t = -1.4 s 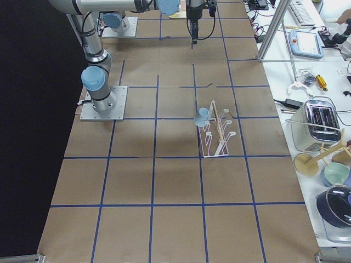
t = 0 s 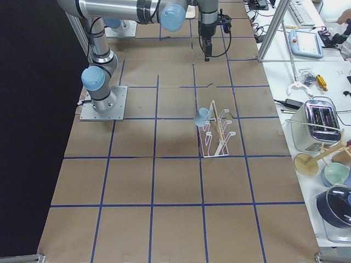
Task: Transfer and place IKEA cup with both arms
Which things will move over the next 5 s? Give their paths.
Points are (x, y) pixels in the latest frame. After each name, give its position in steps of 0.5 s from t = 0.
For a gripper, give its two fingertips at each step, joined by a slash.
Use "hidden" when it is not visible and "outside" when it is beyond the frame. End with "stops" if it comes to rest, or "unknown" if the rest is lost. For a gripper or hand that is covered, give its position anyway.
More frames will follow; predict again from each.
light blue cup: (201, 117) (201, 117) (201, 117) (201, 117) (201, 117) (202, 117) (202, 117) (202, 113) (199, 87) (195, 62) hidden
robot's right gripper: (205, 50)/(207, 62) (209, 80)/(213, 95) (204, 95)/(208, 110) (200, 103)/(204, 118) (199, 106)/(203, 120) (203, 108)/(206, 121) (203, 110)/(205, 119) (205, 107)/(208, 117) (208, 93)/(210, 103) (200, 56)/(202, 69) (198, 18)/(198, 32)

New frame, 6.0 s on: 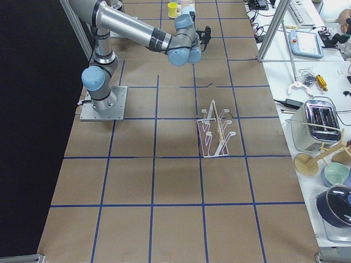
light blue cup: (187, 11) (185, 9) (182, 6) (181, 4) (181, 4) (181, 4) (181, 4) (181, 4) hidden hidden hidden
robot's left gripper: outside outside outside outside (181, 0)/outside (182, 1)/outside outside outside outside outside outside
robot's right gripper: (191, 13)/(190, 23) (185, 7)/(185, 17) (184, 4)/(183, 14) (184, 3)/(184, 14) (185, 3)/(184, 14) (185, 3)/(184, 14) (185, 3)/(184, 13) (185, 3)/(184, 14) (186, 0)/(184, 16) outside/(188, 12) (194, 2)/(191, 19)

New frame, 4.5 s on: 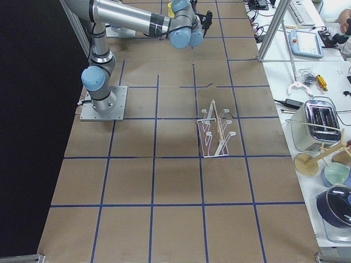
robot's left gripper: outside outside outside (176, 4)/(176, 4) outside outside (186, 3)/(186, 4) (186, 6)/(186, 6) (186, 6)/(187, 7) outside/(187, 4) outside
robot's right gripper: outside/(188, 12) (194, 3)/(191, 20) (197, 18)/(196, 36) (199, 31)/(200, 46) (197, 32)/(199, 43) (199, 35)/(199, 45) (200, 34)/(200, 45) (199, 32)/(199, 42) stops

